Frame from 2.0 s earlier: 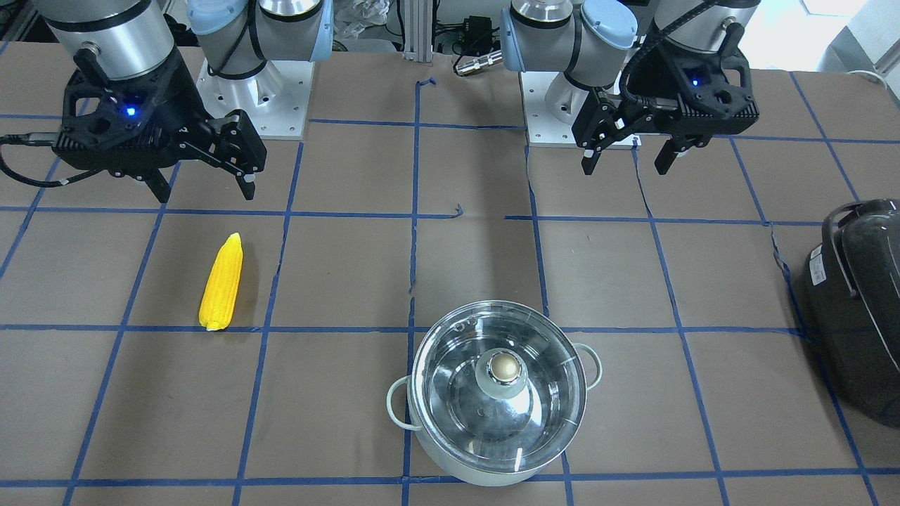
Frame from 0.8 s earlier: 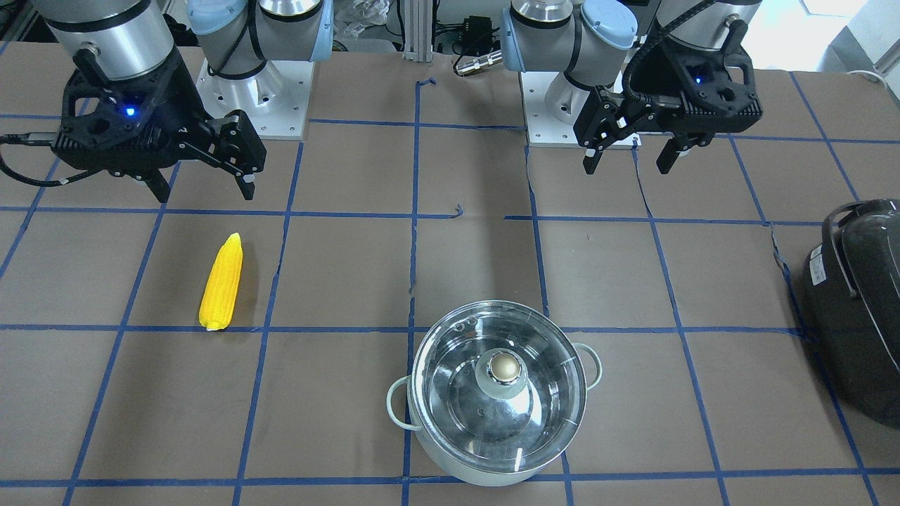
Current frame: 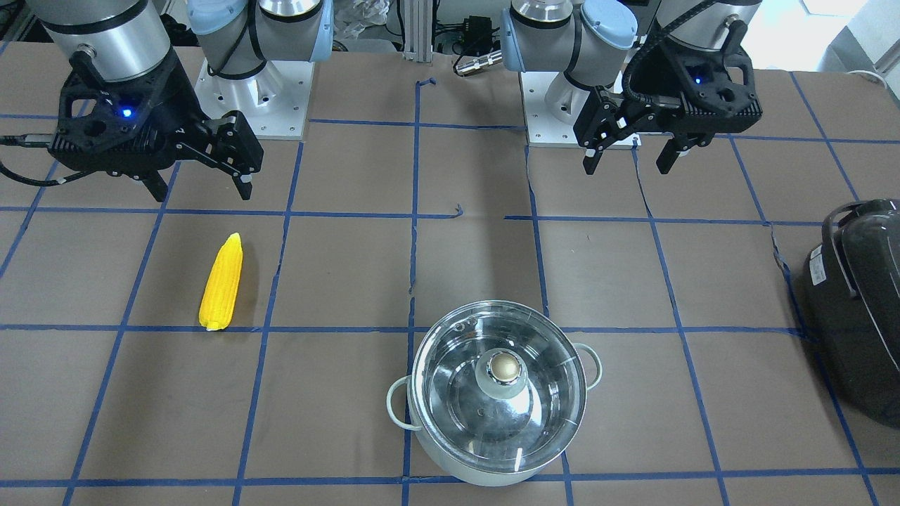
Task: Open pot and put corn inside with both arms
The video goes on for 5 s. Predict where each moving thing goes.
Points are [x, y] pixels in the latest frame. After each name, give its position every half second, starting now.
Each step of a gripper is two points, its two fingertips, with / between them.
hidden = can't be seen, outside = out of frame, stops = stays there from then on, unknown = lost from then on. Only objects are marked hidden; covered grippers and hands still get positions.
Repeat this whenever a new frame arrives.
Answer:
glass pot lid with knob: [499, 382] [499, 382] [499, 382] [499, 382] [499, 382] [499, 382] [499, 382] [499, 382] [499, 382] [500, 382] [551, 390]
robot's left gripper: [656, 171]/[588, 171] [656, 171]/[588, 172] [655, 171]/[588, 172] [655, 171]/[588, 172] [651, 178]/[584, 178] [640, 246]/[575, 247] [593, 336]/[527, 343] [541, 366]/[475, 375] [533, 369]/[474, 376] [524, 370]/[483, 374] [542, 373]/[506, 375]
robot's right gripper: [245, 195]/[168, 197] [212, 198]/[134, 193] [204, 203]/[128, 197] [211, 205]/[135, 200] [215, 212]/[139, 209] [224, 249]/[153, 247] [238, 300]/[180, 297] [246, 309]/[193, 308] [245, 301]/[194, 301] [241, 299]/[196, 300] [225, 307]/[204, 308]

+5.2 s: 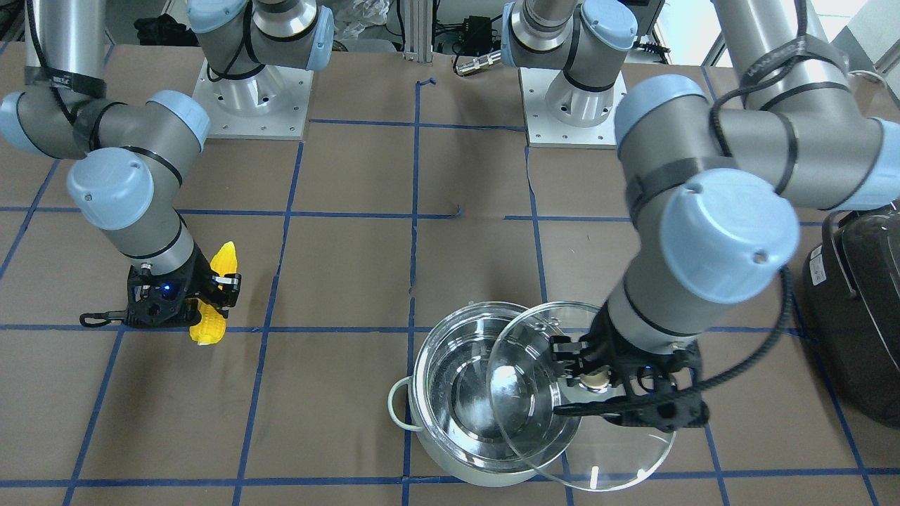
yellow corn cob: [215, 295] [243, 303] [319, 324] [429, 355] [478, 375] [490, 389] [498, 398] stops
glass pot lid with knob: [584, 395] [668, 386] [701, 370] [696, 348] [692, 341] stops
robot's left gripper: [597, 379]/[560, 379] [725, 376]/[691, 372] [744, 359]/[714, 355] [722, 334]/[695, 331] [713, 333]/[686, 329] [733, 336]/[680, 329] [762, 318]/[704, 309] [750, 251]/[683, 246] [683, 177]/[609, 182] [635, 170]/[562, 170] [650, 185]/[576, 184]
robot's right gripper: [225, 313]/[204, 314] [263, 325]/[238, 329] [359, 343]/[333, 348] [446, 372]/[419, 374] [507, 389]/[481, 388] [534, 384]/[492, 384] [543, 371]/[478, 372] [441, 345]/[371, 353] [301, 252]/[226, 261] [278, 197]/[204, 204] [276, 195]/[203, 203]

